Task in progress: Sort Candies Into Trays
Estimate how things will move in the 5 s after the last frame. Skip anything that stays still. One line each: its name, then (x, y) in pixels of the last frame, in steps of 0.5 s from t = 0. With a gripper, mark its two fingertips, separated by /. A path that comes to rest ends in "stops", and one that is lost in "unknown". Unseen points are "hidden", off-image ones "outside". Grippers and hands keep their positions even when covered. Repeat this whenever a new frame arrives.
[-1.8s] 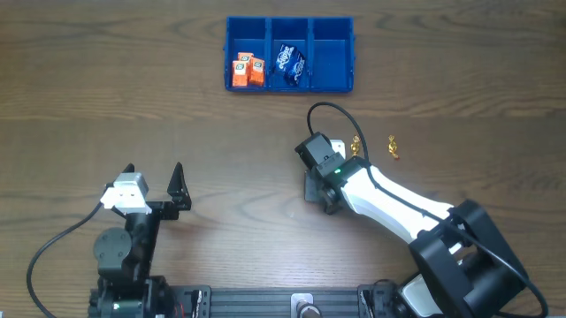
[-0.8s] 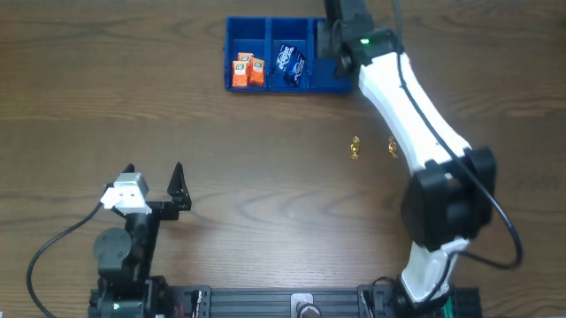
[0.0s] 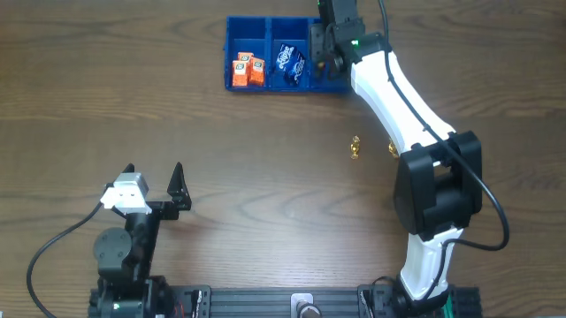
gold-wrapped candy: (356, 147) (356, 147) hidden hidden hidden hidden hidden hidden hidden (330, 51) (330, 51)
robot's right gripper: (319, 38)/(345, 37) (335, 113)/(361, 112) (342, 149)/(365, 150) (347, 149)/(362, 150) (350, 148)/(359, 148) (346, 145)/(351, 145) (331, 21)/(338, 21) (324, 41)/(341, 40) (333, 58)/(357, 56) (390, 129)/(415, 133) (383, 144)/(405, 147)

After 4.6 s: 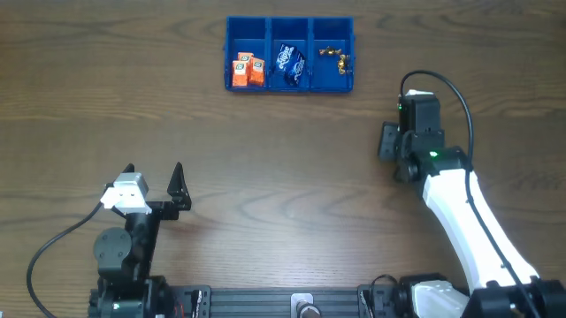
robot's right gripper: (389, 133)/(413, 136) (385, 144)/(407, 147) (384, 143)/(405, 146) (385, 145)/(403, 148) (388, 145)/(394, 146) (337, 99)/(344, 98) (327, 28)/(334, 28) (336, 43)/(343, 43) (318, 49)/(349, 49) (357, 40)/(408, 38) (403, 150)/(453, 153)

